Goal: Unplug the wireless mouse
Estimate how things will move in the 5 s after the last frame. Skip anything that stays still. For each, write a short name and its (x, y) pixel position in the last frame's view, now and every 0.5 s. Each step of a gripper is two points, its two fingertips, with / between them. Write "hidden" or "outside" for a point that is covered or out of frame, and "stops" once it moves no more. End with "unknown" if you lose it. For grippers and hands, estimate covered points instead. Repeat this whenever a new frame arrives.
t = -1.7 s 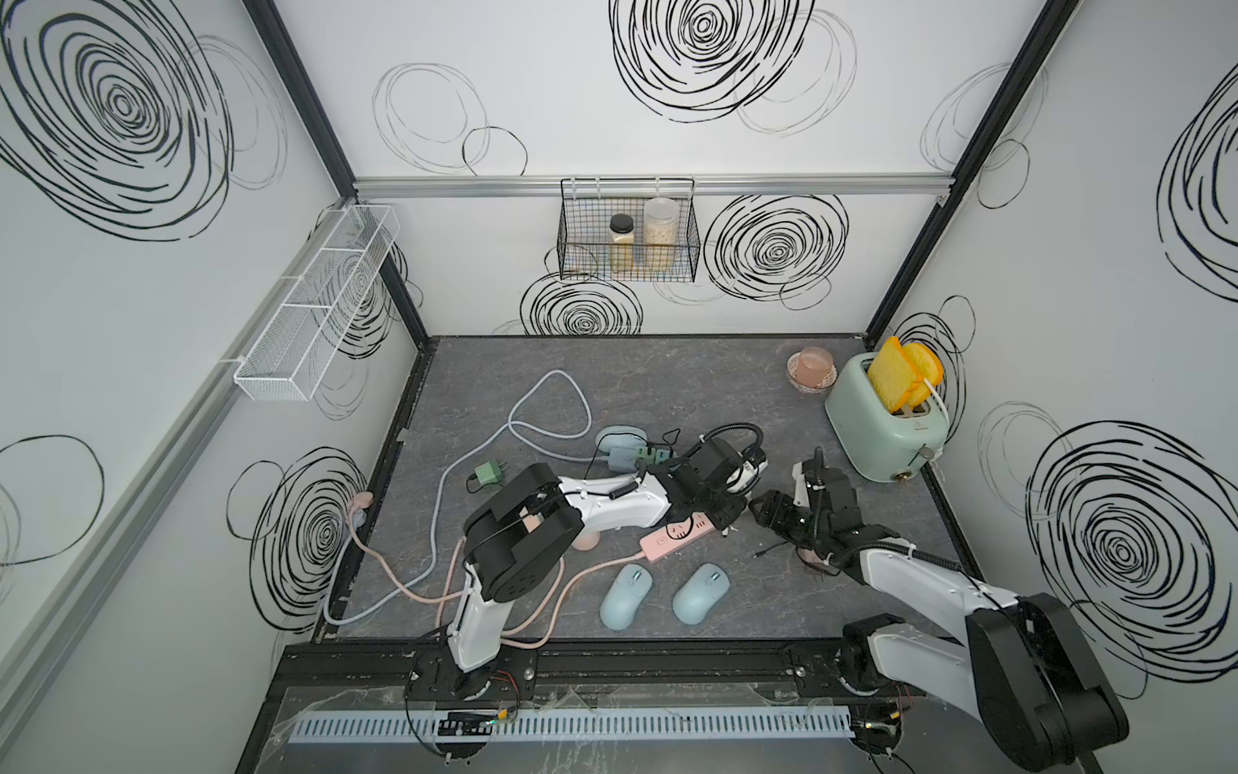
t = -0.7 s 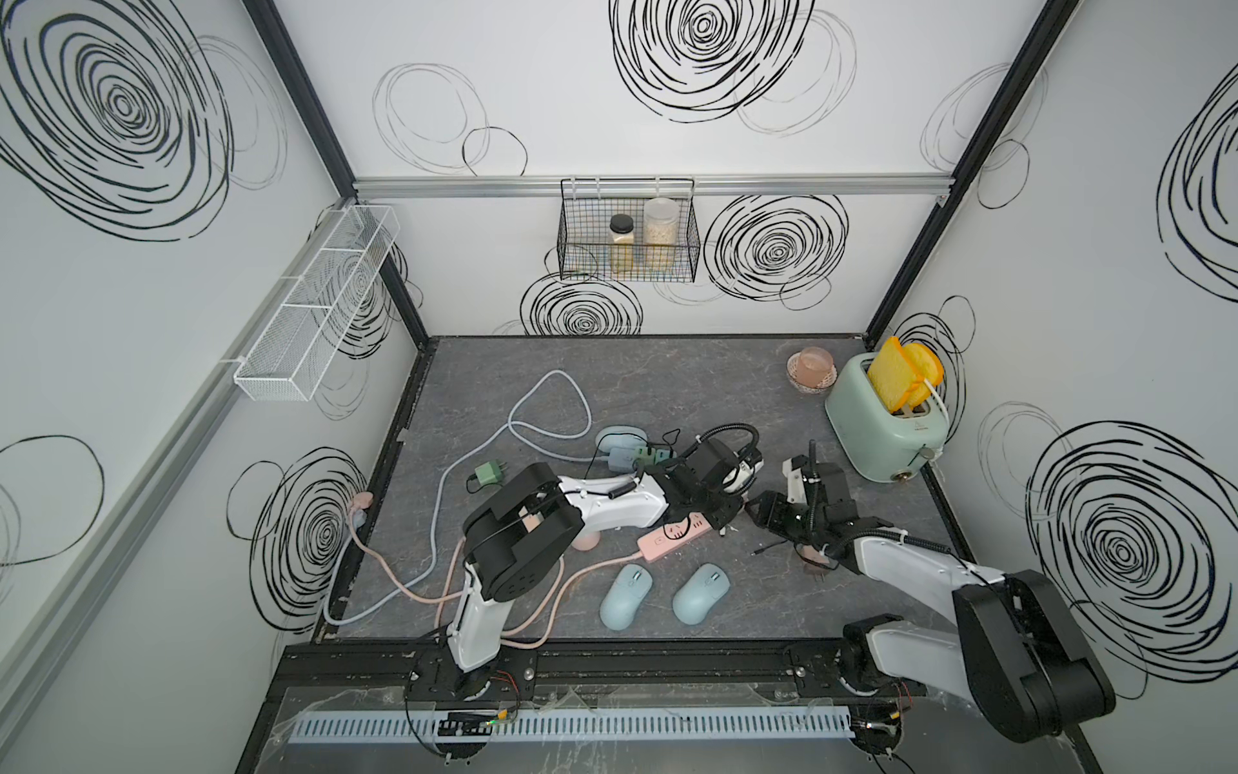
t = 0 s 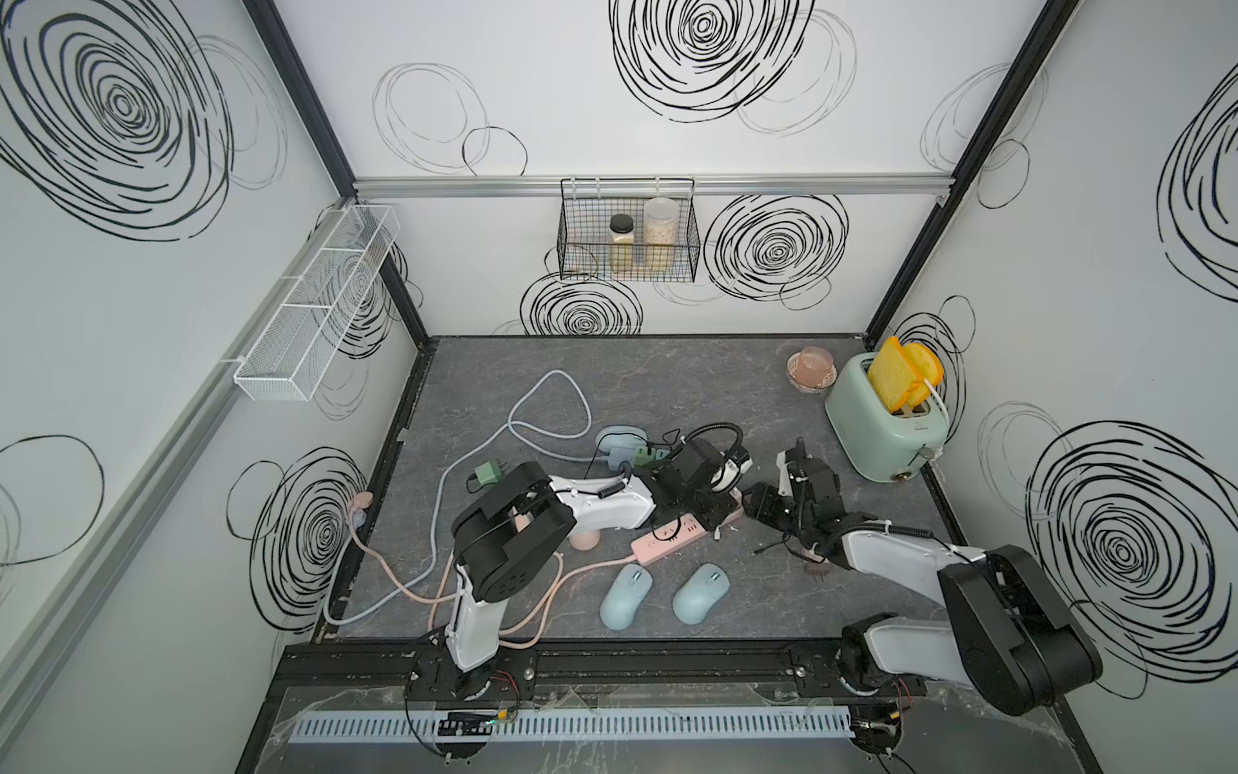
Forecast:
robot's left gripper: (729, 498)/(738, 508) (730, 505)/(739, 517) (727, 497)/(736, 507) (726, 488)/(735, 498) (727, 480)/(737, 489) (741, 483)/(750, 492) (741, 484)/(751, 495) (738, 478)/(762, 503) (701, 471)/(730, 495) (698, 518)/(722, 546) (692, 527)/(711, 552)
robot's right gripper: (738, 498)/(759, 506) (738, 499)/(759, 507) (738, 501)/(769, 512) (734, 502)/(764, 513) (725, 502)/(753, 514) (721, 507)/(748, 515) (732, 507)/(764, 519) (761, 505)/(796, 520) (766, 477)/(800, 490) (758, 474)/(794, 484) (756, 477)/(792, 486)

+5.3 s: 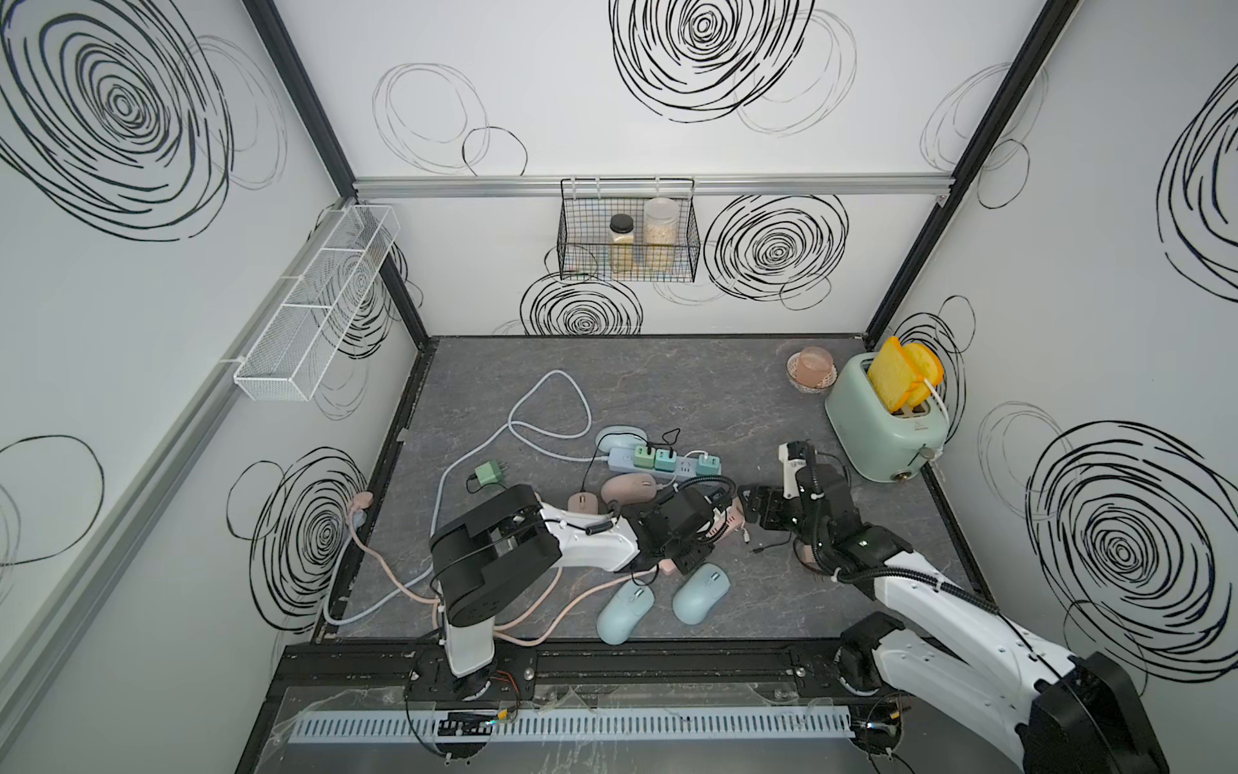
pink charger plug: (741, 503) hidden hidden hidden hidden hidden hidden hidden hidden (788, 481) (789, 478)
robot's left gripper: (695, 529)/(710, 548) (695, 529)/(710, 547) (695, 528)/(709, 546) (695, 524)/(710, 543) (696, 523)/(711, 541) (698, 518)/(712, 536) (701, 511)/(715, 529) (693, 514)/(708, 531) (689, 507)/(711, 530) (678, 457)/(719, 485) (609, 447)/(651, 458)
robot's right gripper: (739, 490)/(776, 493) (728, 494)/(763, 494) (736, 498)/(758, 497) (741, 494)/(762, 494) (739, 491)/(761, 491) (736, 489)/(758, 488) (746, 478)/(767, 482) (736, 473)/(758, 474) (776, 472)/(793, 483) (774, 451)/(807, 478) (770, 418)/(800, 432)

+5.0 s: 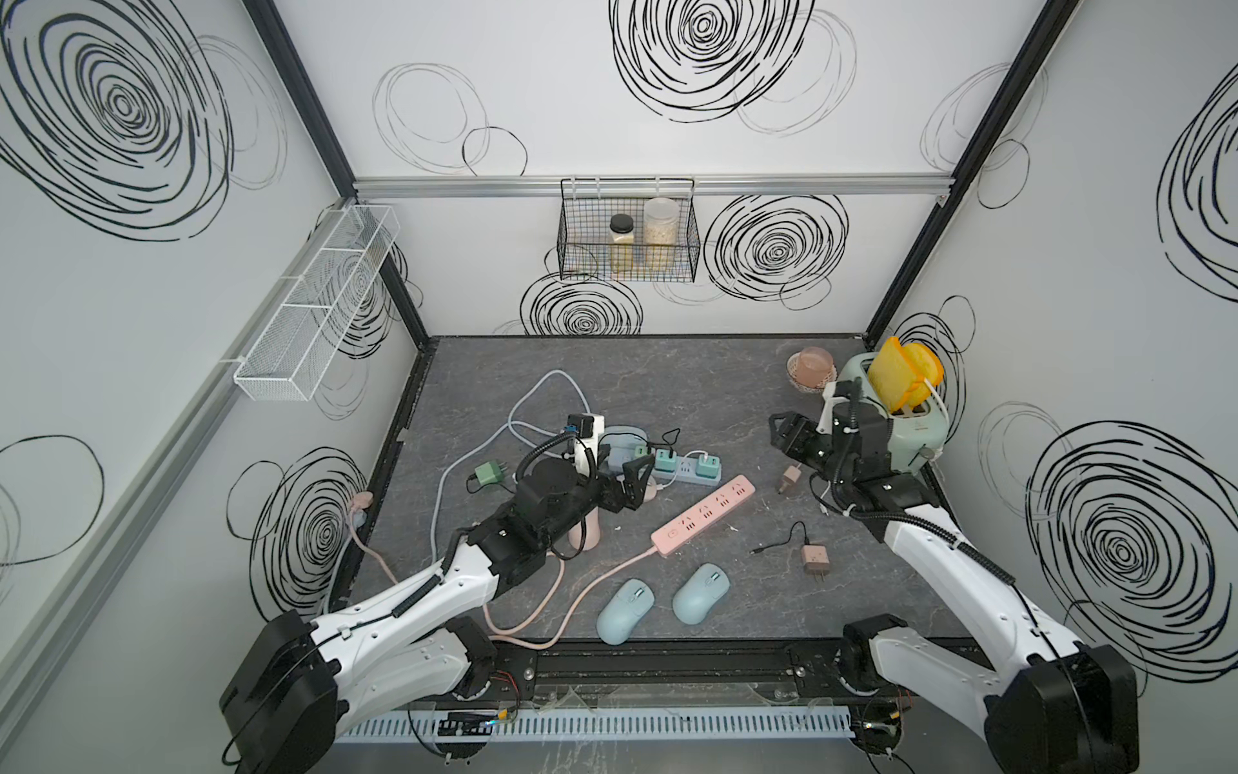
pink mouse: (629, 488) (629, 488) hidden hidden (648, 497) hidden hidden hidden hidden (658, 507) (654, 505)
robot's left gripper: (609, 447)/(651, 458) (602, 488)/(644, 495) (617, 478)/(659, 493) (624, 476)/(662, 489) (637, 494)/(673, 515) (625, 489)/(659, 509) (635, 498)/(659, 514) (643, 503)/(666, 519) stops
robot's right gripper: (770, 418)/(800, 432) (704, 470)/(735, 472) (723, 473)/(755, 478) (729, 470)/(761, 475) (727, 470)/(759, 475) (726, 472)/(757, 476) (716, 479)/(749, 482) (683, 492)/(709, 492) (674, 492)/(692, 496) (671, 483)/(683, 488) (670, 481)/(678, 486)

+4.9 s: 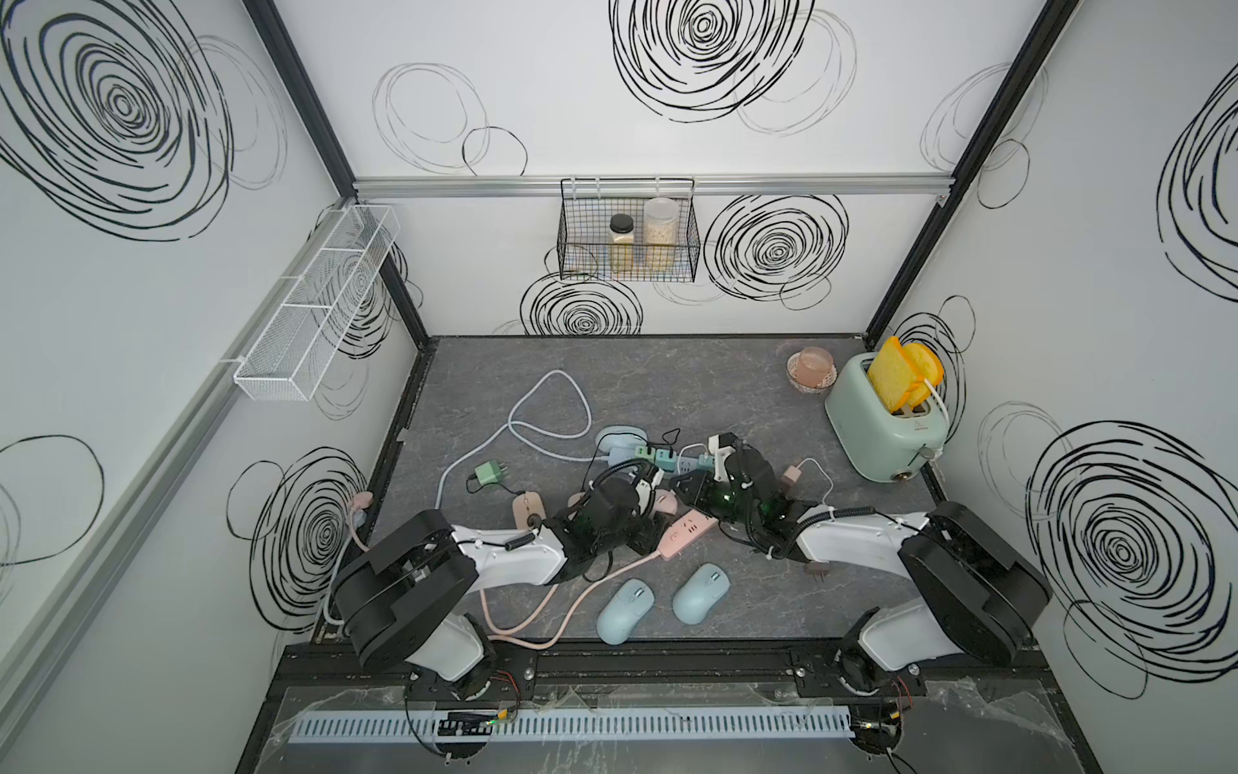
pink mouse: (654, 505) (654, 505) (654, 505) (652, 503) (650, 502) (650, 505) (652, 507) (652, 507) (636, 519) (630, 525) (624, 529)
robot's left gripper: (647, 504)/(671, 519) (650, 504)/(673, 517) (650, 505)/(673, 517) (648, 505)/(672, 517) (645, 505)/(669, 516) (643, 509)/(668, 519) (645, 510)/(670, 521) (644, 508)/(669, 519) (629, 518)/(654, 527) (615, 527)/(641, 535) (609, 514)/(646, 524)
robot's right gripper: (670, 481)/(678, 486) (669, 483)/(673, 485) (671, 481)/(673, 482) (668, 477)/(670, 478) (664, 475)/(666, 476) (664, 478)/(666, 479) (667, 480)/(669, 481) (667, 479)/(669, 480) (676, 467)/(678, 468) (659, 459)/(675, 466) (687, 444)/(709, 453)

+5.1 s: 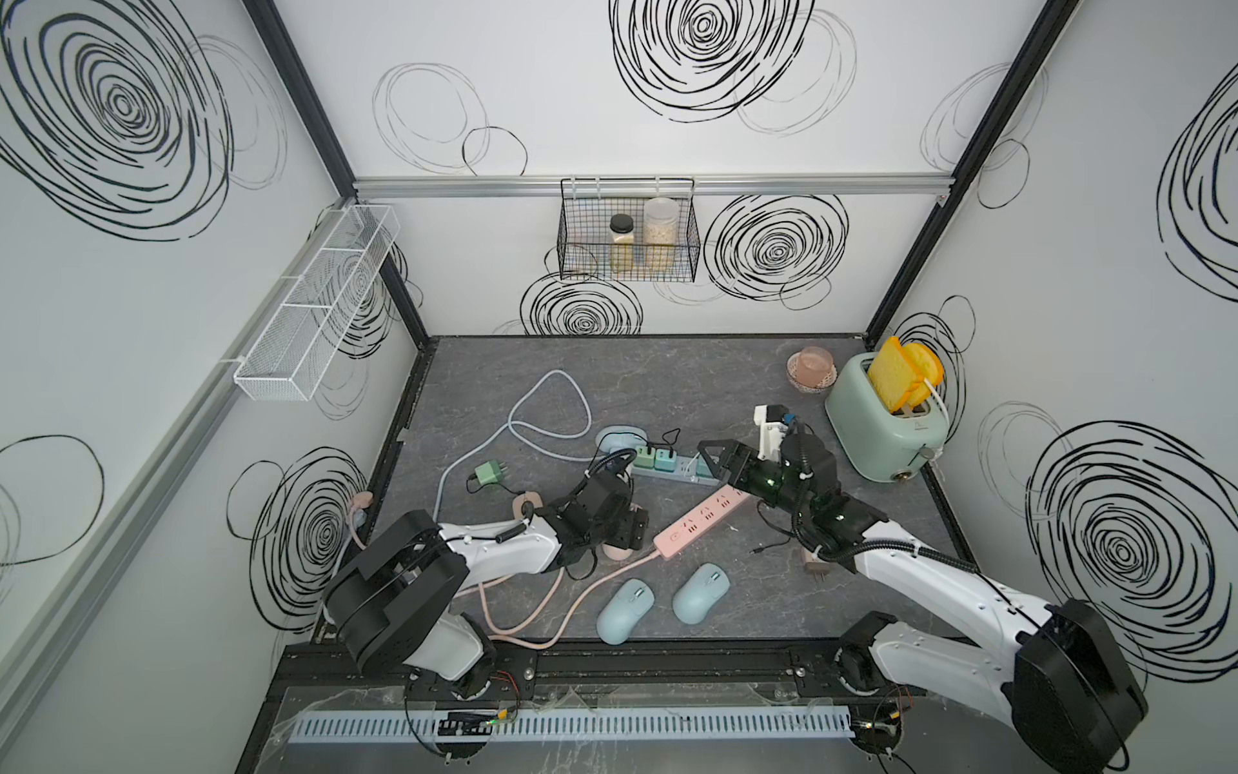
robot's left gripper: (607, 511)/(646, 522) (620, 485)/(662, 497) (675, 456)/(714, 477) (630, 453)/(663, 465) (631, 434)/(666, 445) (629, 448)/(658, 457) (633, 447)/(661, 456) (630, 435)/(660, 444) (596, 450)/(619, 453) (602, 458)/(631, 459) (605, 462)/(632, 464)
robot's right gripper: (700, 445)/(722, 455) (742, 452)/(768, 465) (743, 470)/(770, 480) (719, 461)/(749, 466) (703, 454)/(737, 457) (685, 440)/(721, 442) (694, 435)/(731, 439) (709, 448)/(745, 454) (719, 443)/(755, 451) (709, 452)/(743, 459) (688, 446)/(722, 453)

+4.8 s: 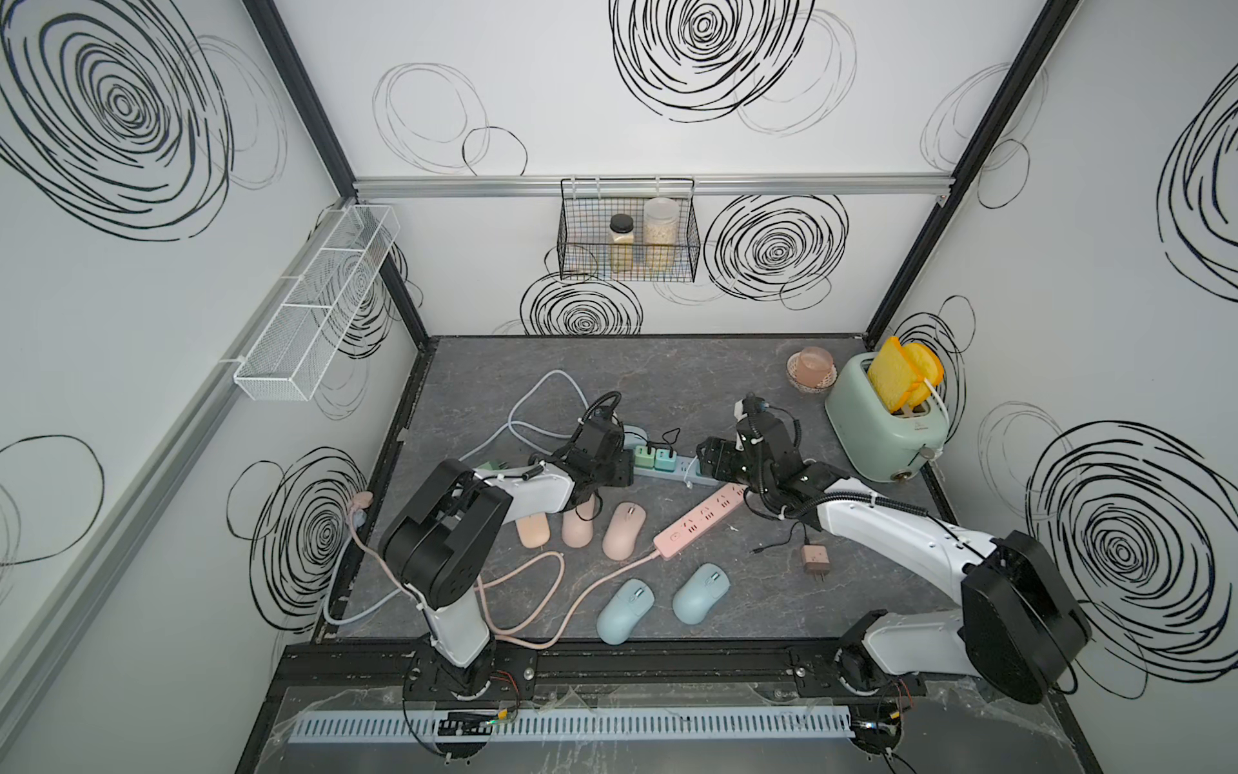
robot's right gripper: (697, 448)/(731, 455) (683, 448)/(715, 454) (686, 446)/(722, 453) (694, 457)/(726, 463) (699, 461)/(718, 463) (700, 466)/(719, 466) (698, 464)/(718, 463) (698, 469)/(717, 470) (689, 465)/(709, 462) (693, 466)/(713, 463) (686, 435)/(706, 434)

